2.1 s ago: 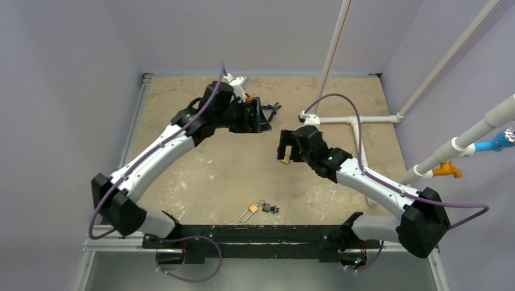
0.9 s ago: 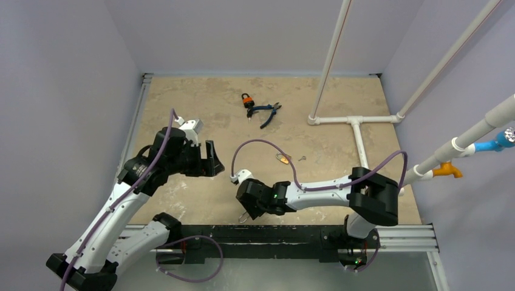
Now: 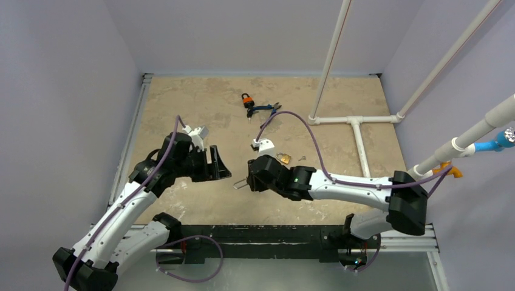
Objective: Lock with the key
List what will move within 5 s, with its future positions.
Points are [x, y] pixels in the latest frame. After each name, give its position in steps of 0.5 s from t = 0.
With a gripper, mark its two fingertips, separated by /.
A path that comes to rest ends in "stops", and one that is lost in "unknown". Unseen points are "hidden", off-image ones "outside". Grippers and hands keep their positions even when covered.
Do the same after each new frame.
long-shackle brass padlock: [245, 182] [244, 170] [244, 163] [239, 163] [232, 160] [235, 164] [236, 165] [237, 166] [236, 171] stops
bunch of keys on a ring: hidden hidden hidden hidden [244, 157] [249, 164] [253, 172] [256, 180] [258, 185] stops
robot's left gripper: [215, 176]/[230, 174] [227, 174]/[236, 170] [231, 169]/[236, 166] [235, 166]/[236, 166] [222, 157]/[223, 158] [221, 163]/[222, 164] [223, 162]/[224, 163] [224, 163]/[224, 164] [217, 150]/[221, 159] [217, 161]/[218, 169] [219, 164]/[219, 170]
robot's right gripper: [249, 180]/[254, 178] [246, 164]/[252, 163] [246, 162]/[252, 161] [247, 162]/[252, 161] [240, 159]/[258, 146] [242, 173]/[248, 149] [242, 176]/[242, 163] [242, 171]/[242, 168] stops

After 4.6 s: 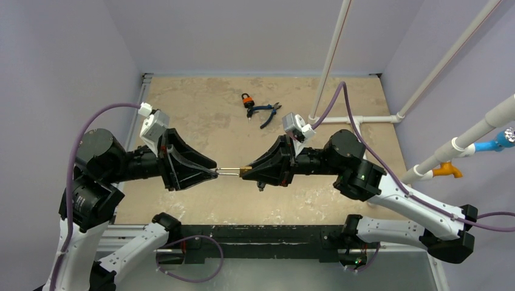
long-shackle brass padlock: [237, 171] [238, 171] [237, 170] [235, 169] [234, 170] [234, 170] [236, 166] [236, 167] [235, 164] stops
bunch of keys on a ring: [261, 183] [261, 184] [259, 183] [258, 182] [256, 182] [255, 182] [255, 180] [253, 175] [249, 170] stops
robot's left gripper: [216, 163]/[217, 172] [220, 163]/[221, 168] [221, 164]/[221, 166] [218, 163]/[219, 164] [217, 164]/[217, 166] [220, 166]/[220, 167] [225, 160]/[226, 163] [232, 165]/[233, 167] [228, 162]/[229, 163] stops
robot's right gripper: [243, 172]/[243, 170] [243, 171]/[243, 169] [242, 171]/[242, 169] [239, 170]/[239, 168] [238, 173]/[237, 170] [235, 172]/[235, 170] [237, 167]/[238, 164] [240, 168]/[242, 156] [253, 169]/[254, 149] [247, 167]/[247, 156] [249, 160]/[249, 159]

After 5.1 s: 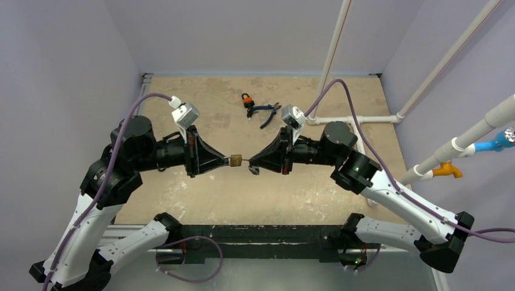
long-shackle brass padlock: [233, 160] [237, 152] [262, 163] [275, 179] stops
bunch of keys on a ring: [253, 168] [270, 157] [284, 166] [288, 180] [286, 183] stops
yellow padlock with keys: [167, 158] [167, 158] hidden hidden hidden [167, 158] [167, 158] [167, 158] [175, 156] [197, 151] [218, 153]
robot's left gripper: [227, 159]/[228, 160] [233, 148]/[234, 149] [267, 161]/[268, 161] [272, 177]/[274, 177] [260, 172]/[273, 172] [211, 138]/[227, 134] [161, 154]/[173, 141] [160, 159]/[167, 149] [162, 160]/[168, 152] [184, 149]/[191, 143] [216, 152]/[224, 147]
robot's right gripper: [250, 160]/[250, 159] [270, 142]/[271, 142] [287, 161]/[288, 161] [287, 175]/[288, 175] [276, 177]/[290, 175] [252, 149]/[270, 146] [246, 149]/[263, 145] [253, 155]/[270, 151] [253, 157]/[269, 153] [243, 153]/[257, 147] [223, 154]/[236, 145]

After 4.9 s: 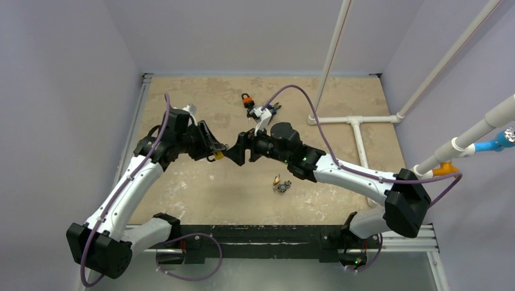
yellow padlock with keys: [217, 154] [220, 152] [223, 150] [230, 157] [239, 181] [240, 185] [240, 186] [240, 184] [240, 180] [240, 176] [238, 173]
robot's left gripper: [214, 152]/[222, 148] [220, 150]/[228, 145] [218, 149]/[226, 144] [215, 136]/[227, 133] [207, 155]/[221, 153] [195, 163]/[211, 157] [200, 163]/[215, 156] [204, 163]/[218, 157] [211, 176]/[221, 171] [222, 179]/[228, 175] [227, 175]/[232, 172]
robot's right gripper: [225, 153]/[239, 144] [225, 149]/[232, 145] [224, 148]/[230, 146] [242, 130]/[242, 130] [243, 138]/[253, 137] [237, 188]/[250, 176] [237, 191]/[248, 176] [236, 190]/[244, 179] [241, 193]/[248, 184] [238, 182]/[245, 172] [238, 179]/[245, 169]

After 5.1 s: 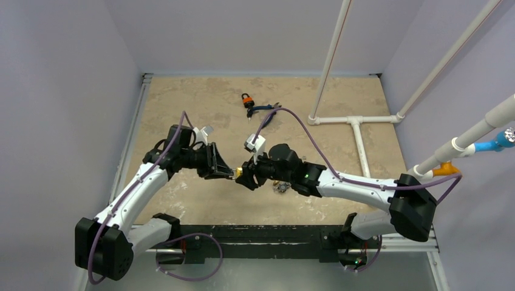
yellow padlock with keys: [238, 173] [237, 165] [239, 146] [241, 150] [241, 151] [242, 153] [243, 156] [241, 157] [241, 155] [240, 152] [239, 150]
robot's left gripper: [228, 175]/[232, 173] [230, 165]/[231, 165] [227, 148]/[228, 149] [227, 151]/[227, 152] [228, 152]/[228, 153] [227, 153]/[227, 155] [225, 154]/[226, 156] [223, 156]/[223, 157] [225, 155]/[226, 157] [223, 152]/[224, 153] [224, 151]/[225, 152]
robot's right gripper: [237, 178]/[244, 168] [237, 174]/[250, 156] [251, 157]/[256, 133] [254, 160]/[251, 130] [242, 165]/[239, 146] [240, 159]/[239, 150] [245, 162]/[244, 154] [241, 163]/[240, 156] [240, 162]/[239, 156] stops

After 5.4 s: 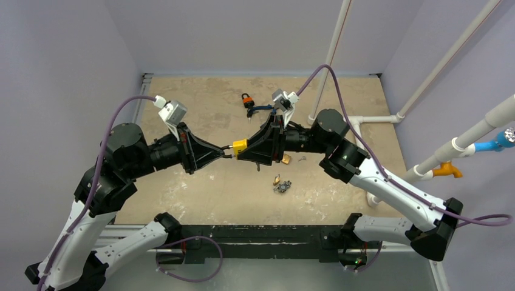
robot's left gripper: [225, 151]/[226, 152] [225, 150]/[226, 151] [224, 152]/[225, 153] [223, 153]/[224, 154] [222, 154]/[223, 155] [219, 153]/[220, 154] [222, 155]/[223, 156] [226, 153]/[227, 153] [227, 153]/[229, 153] [228, 153]/[230, 155] [236, 152]/[237, 154]

